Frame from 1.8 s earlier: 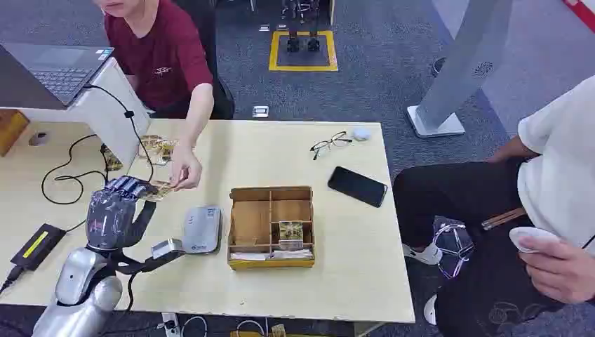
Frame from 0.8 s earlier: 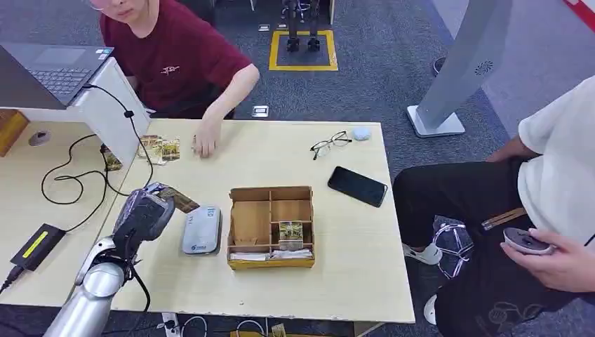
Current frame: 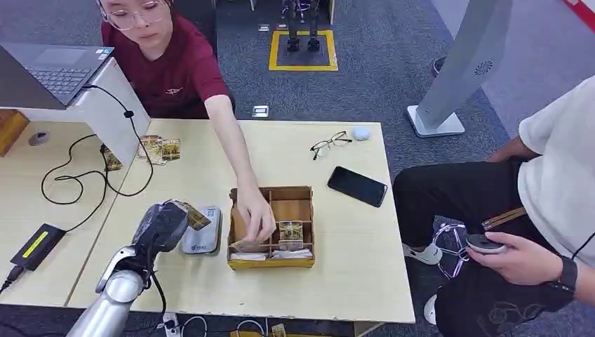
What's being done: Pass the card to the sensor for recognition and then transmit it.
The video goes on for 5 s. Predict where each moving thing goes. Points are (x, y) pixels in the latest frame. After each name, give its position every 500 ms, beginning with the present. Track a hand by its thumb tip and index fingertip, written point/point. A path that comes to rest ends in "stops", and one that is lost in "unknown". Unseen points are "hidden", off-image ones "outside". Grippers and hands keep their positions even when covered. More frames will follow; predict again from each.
yellow picture card: (193, 216) (199, 222) (200, 227) (202, 229) (200, 209) (174, 164) (162, 148) (161, 147) (165, 143) (167, 154) (168, 160)
yellow picture card: (247, 243) (253, 257) stops
white handheld controller: (491, 248) (479, 256) (476, 259) (482, 254) (511, 224) (490, 212) (479, 208) (495, 205) (588, 193) (563, 199) (538, 201)
robot hand: (182, 215)/(182, 205) (189, 222)/(191, 211) (189, 226)/(191, 214) (191, 227)/(192, 215) (189, 209)/(187, 199) (167, 171)/(167, 162) (156, 155)/(161, 148) (155, 154)/(160, 146) (187, 168)/(149, 120) (222, 255)/(217, 209) (246, 301)/(261, 257)
right hand of person in red: (244, 235)/(250, 243) (242, 243)/(255, 268) (191, 120)/(197, 126) (149, 21)/(151, 10) (146, 17)/(149, 5) (162, 88)/(168, 98) (172, 140)/(173, 154) (174, 148)/(167, 155) (178, 141)/(178, 149) (170, 152)/(167, 160) (165, 160)/(160, 167)
hand of person in white: (486, 235)/(467, 250) (474, 241)/(457, 257) (471, 245)/(455, 261) (477, 240)/(460, 256) (511, 206)/(488, 221) (480, 196)/(470, 212) (462, 196)/(458, 211) (499, 188)/(472, 195) (578, 174)/(562, 177) (550, 183)/(547, 194) (522, 188)/(528, 204)

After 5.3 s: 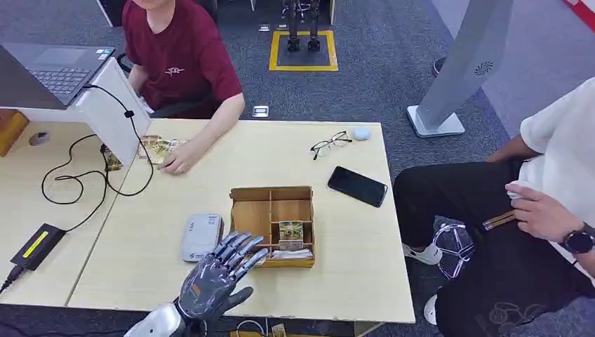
white handheld controller: (522, 199) (513, 198) (509, 201) (506, 204) (507, 203) (508, 202) (509, 202) (508, 202) (502, 207) (504, 210) (511, 208)
robot hand: (251, 290)/(267, 250) (258, 276)/(273, 235) (262, 273)/(275, 231) (264, 270)/(275, 232) (261, 265)/(271, 246) (262, 266)/(272, 246) (266, 272)/(276, 237) (269, 277)/(279, 229) (266, 274)/(276, 228) (257, 263)/(266, 218) (257, 264)/(264, 217)
right hand of person in red: (164, 161)/(159, 168) (142, 65)/(136, 74) (141, 62)/(135, 70) (142, 62)/(136, 69) (149, 76)/(144, 82) (170, 109)/(168, 114) (200, 155)/(203, 159) (225, 192)/(232, 195) (231, 191)/(237, 194) (234, 185)/(242, 192) (234, 184)/(242, 191)
left hand of person in red: outside (152, 79)/(156, 91) outside outside (162, 77)/(160, 89) (162, 79)/(160, 90) (162, 81)/(160, 91) (163, 83)/(160, 93) stops
hand of person in white: (507, 187)/(512, 203) (496, 188)/(502, 203) (492, 193)/(496, 206) (488, 196)/(492, 208) (490, 196)/(494, 208) (491, 194)/(495, 207) (490, 192)/(496, 206) (489, 192)/(495, 207) (483, 198)/(491, 213) (485, 201)/(492, 216) (492, 198)/(497, 213)

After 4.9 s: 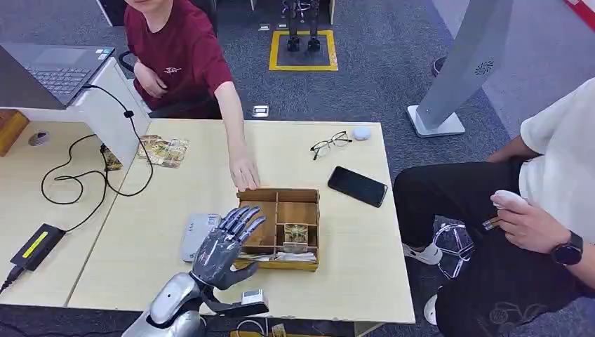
yellow picture card: (253, 257) (251, 257) (250, 255) (249, 253) (250, 249) (218, 188) (205, 161) (198, 152) (182, 154) (169, 155) (164, 155)
white handheld controller: (511, 208) (512, 208) (513, 206) (522, 201) (555, 184) (519, 181) (511, 188) (513, 209) hidden hidden hidden
robot hand: (257, 264)/(264, 218) (256, 260)/(262, 223) (252, 251)/(260, 249) (252, 249)/(260, 246) (250, 242)/(256, 236) (217, 182)/(223, 176) (204, 158)/(210, 148) (187, 163)/(185, 139) (128, 197)/(104, 157) (92, 217)/(55, 168) outside
right hand of person in red: (234, 184)/(242, 191) (234, 182)/(242, 190) (234, 182)/(243, 189) (234, 182)/(244, 189) (235, 184)/(251, 192) (218, 164)/(223, 176) (218, 161)/(212, 172) (212, 153)/(205, 163) (186, 157)/(180, 168) (169, 158)/(165, 170) (168, 157)/(164, 166)
left hand of person in red: (165, 86)/(162, 95) (165, 86)/(162, 95) (165, 87)/(162, 96) (165, 87)/(162, 96) (165, 87)/(163, 95) (165, 87)/(163, 95) (165, 88)/(162, 97) (163, 89)/(161, 98) (162, 96)/(158, 105) (161, 101)/(156, 109) outside
hand of person in white: (492, 197)/(497, 213) (493, 200)/(498, 214) (495, 199)/(500, 213) (504, 193)/(507, 208) (536, 173)/(537, 189) (501, 171)/(502, 187) (492, 179)/(494, 194) (493, 201)/(497, 218) outside outside outside

